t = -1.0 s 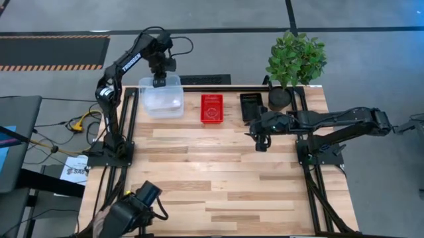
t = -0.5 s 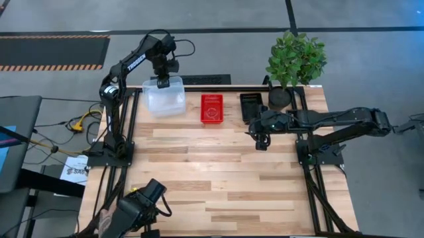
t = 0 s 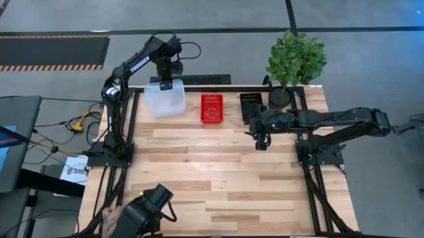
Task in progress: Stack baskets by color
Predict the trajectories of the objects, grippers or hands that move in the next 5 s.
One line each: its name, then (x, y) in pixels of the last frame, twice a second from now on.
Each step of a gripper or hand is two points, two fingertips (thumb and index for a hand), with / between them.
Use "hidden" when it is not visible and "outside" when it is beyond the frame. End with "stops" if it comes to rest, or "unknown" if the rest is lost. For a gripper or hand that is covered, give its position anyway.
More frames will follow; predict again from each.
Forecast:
human hand: (124, 209)/(115, 202) (131, 209)/(124, 202) (132, 210)/(124, 203) (133, 210)/(125, 205) outside outside outside outside outside outside outside
robot's left gripper: (168, 80)/(168, 86) (173, 79)/(173, 84) (175, 87)/(174, 92) (176, 84)/(176, 89) (186, 75)/(187, 80) (188, 80)/(188, 81) (190, 107)/(190, 108) (186, 118)/(186, 118) (171, 119)/(171, 119) (162, 122)/(162, 122) (164, 126)/(164, 126)
robot's right gripper: (244, 133)/(244, 124) (245, 132)/(246, 123) (246, 133)/(246, 124) (245, 129)/(246, 121) (250, 120)/(252, 111) (262, 119)/(264, 109) (263, 118)/(265, 110) (260, 122)/(261, 114) (267, 119)/(269, 112) (271, 118)/(273, 112) (267, 119)/(270, 113)

